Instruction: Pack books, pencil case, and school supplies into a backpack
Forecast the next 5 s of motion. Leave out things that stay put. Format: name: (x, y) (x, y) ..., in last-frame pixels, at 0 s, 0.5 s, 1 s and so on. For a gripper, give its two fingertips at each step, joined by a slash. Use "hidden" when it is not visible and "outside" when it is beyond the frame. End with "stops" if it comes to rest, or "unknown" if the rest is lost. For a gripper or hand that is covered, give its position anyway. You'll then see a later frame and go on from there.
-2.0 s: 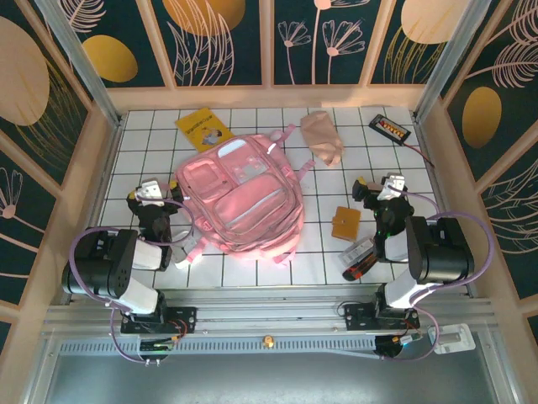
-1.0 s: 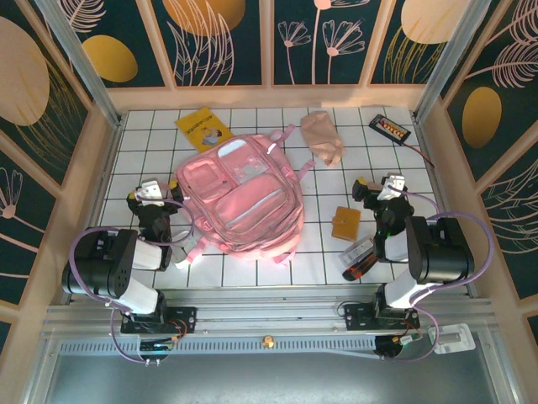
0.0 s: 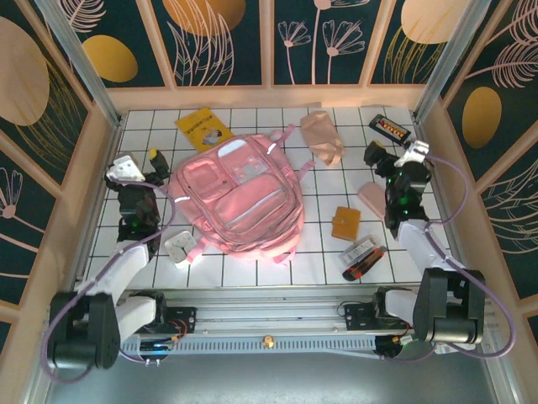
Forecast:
robot's left gripper: (118, 162)/(149, 149) (184, 164)/(214, 164) (231, 202)/(259, 212) (256, 207)/(281, 224) (259, 205)/(284, 222) (263, 206)/(287, 224) (262, 206)/(285, 223) (262, 207)/(283, 222) (259, 207)/(281, 223) (255, 206)/(278, 221) (248, 211)/(272, 226)
robot's right gripper: (377, 143)/(406, 152) (315, 169)/(336, 174) (298, 190)/(318, 195) (298, 196)/(318, 201) (296, 199)/(309, 203) (300, 203)/(303, 204) (302, 207)/(302, 207) (301, 207)/(302, 207) (298, 206)/(299, 206) (296, 201)/(296, 201) (291, 209)/(301, 212)

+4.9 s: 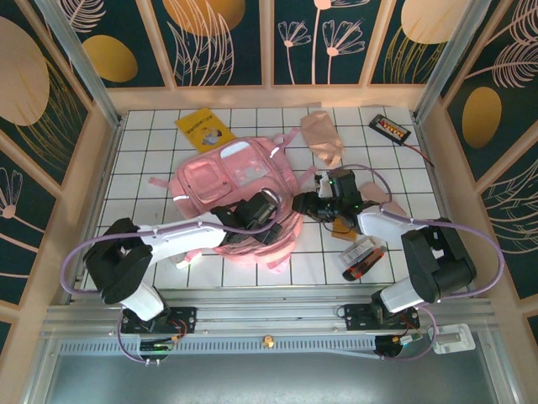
pink backpack: (239, 199) (240, 201) (240, 201) (240, 195) (245, 183) stops
robot's left gripper: (251, 209)/(274, 225) (227, 219)/(253, 230) (221, 223)/(248, 233) (219, 227)/(245, 236) (216, 237)/(238, 240) (222, 232)/(236, 229) (230, 232)/(242, 230) (231, 227)/(242, 224) (229, 222)/(241, 220) (231, 223)/(243, 221) (231, 228)/(243, 226)
robot's right gripper: (292, 206)/(301, 208) (285, 221)/(304, 225) (284, 232)/(303, 239) (287, 231)/(287, 231) (302, 190)/(304, 191) stops

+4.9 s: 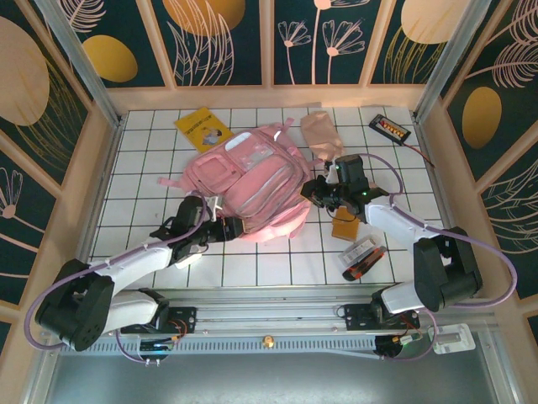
pink backpack: (247, 182) (246, 183) (246, 183) (246, 183) (246, 183) (246, 183) (244, 193) (241, 194) (254, 189) (254, 187) (249, 190)
robot's left gripper: (232, 226)/(244, 224) (234, 231)/(244, 229) (241, 231)/(249, 229) (242, 233)/(248, 231) (243, 234)/(246, 233) (244, 234)/(244, 234) (242, 242)/(242, 242) (234, 238)/(234, 238) (211, 216)/(211, 216) (202, 212)/(202, 212) (181, 199)/(199, 196)
robot's right gripper: (302, 192)/(303, 193) (301, 192)/(303, 193) (301, 193)/(302, 193) (300, 193)/(302, 194) (300, 193)/(302, 194) (299, 192)/(302, 194) (289, 212)/(302, 222) (292, 216)/(293, 217) (305, 208)/(306, 209) (303, 206)/(304, 207) (299, 208)/(301, 208)

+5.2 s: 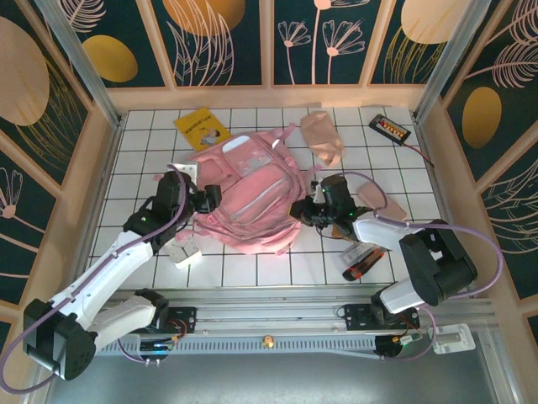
pink backpack: (246, 191) (255, 205) (280, 194) stops
yellow book: (204, 131) (204, 131) (204, 131) (204, 131) (204, 131) (204, 131) (204, 131) (206, 132) (209, 134) (189, 153) (181, 177)
tan soft pouch: (322, 137) (322, 137) (336, 134) stops
robot's left gripper: (195, 186)/(216, 186) (186, 185)/(207, 180) (181, 171)/(194, 158) (188, 159)/(199, 144) (188, 153)/(196, 138) (190, 141)/(198, 128) (191, 145)/(198, 133) (194, 144)/(199, 136) (198, 142)/(198, 142) (181, 155)/(181, 155) (173, 182)/(173, 182)
robot's right gripper: (290, 212)/(291, 213) (307, 221)/(309, 222) (328, 215)/(343, 224) (334, 190)/(352, 198) (274, 163)/(282, 165) (279, 176)/(282, 180) (280, 177)/(282, 180) (270, 177)/(276, 180) (267, 179)/(275, 180) (272, 181)/(282, 182) (256, 186)/(269, 185)

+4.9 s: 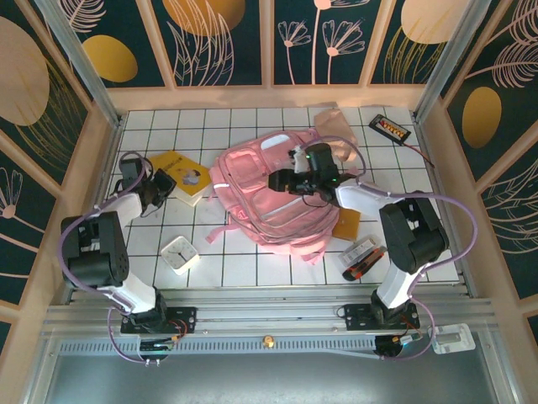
yellow book: (181, 176) (180, 180) (181, 182) (181, 182) (183, 183) (186, 184) (186, 184) (186, 186) (185, 185) (181, 177) (198, 181)
robot's left gripper: (173, 181)/(173, 181) (175, 182)/(175, 182) (177, 184)/(177, 184) (178, 184)/(178, 183) (179, 186)/(179, 186) (181, 186)/(181, 186) (181, 184)/(181, 184) (183, 188)/(183, 188) (183, 191)/(183, 190) (139, 165)/(159, 150) (138, 161)/(163, 153)
robot's right gripper: (268, 183)/(280, 183) (218, 193)/(231, 201) (194, 189)/(202, 201) (191, 185)/(197, 197) (190, 184)/(195, 194) (194, 189)/(201, 203) (195, 190)/(202, 204) (197, 186)/(202, 197) (201, 188)/(201, 188) (186, 172)/(187, 173) (209, 190)/(209, 189)

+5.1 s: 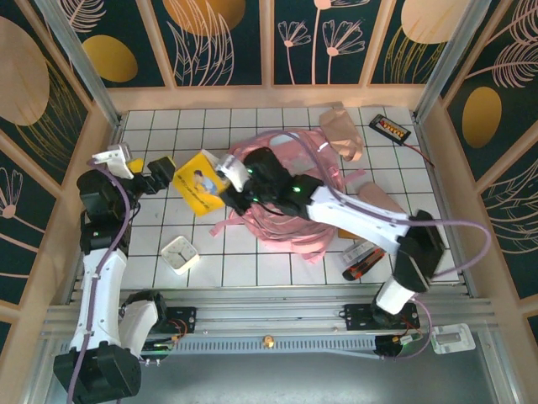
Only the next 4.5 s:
yellow book: (203, 183) (222, 180) (231, 182) (238, 184) (243, 179) (250, 172) (251, 172) (251, 177) (255, 177) (313, 174)
robot's left gripper: (143, 159)/(168, 155) (190, 160)/(208, 181) (205, 161)/(221, 191) (226, 165)/(232, 180) (231, 163)/(232, 164) (234, 158)/(234, 158) (233, 156)/(233, 155) (234, 162)/(234, 161) (233, 163)/(234, 162) (214, 165)/(239, 167)
robot's right gripper: (223, 194)/(223, 193) (255, 184)/(255, 183) (261, 192)/(261, 191) (263, 193)/(264, 191) (280, 167)/(302, 145) (284, 178)/(298, 167) (267, 176)/(276, 168) (265, 177)/(269, 169) (270, 173)/(270, 173) (329, 167)/(331, 167)

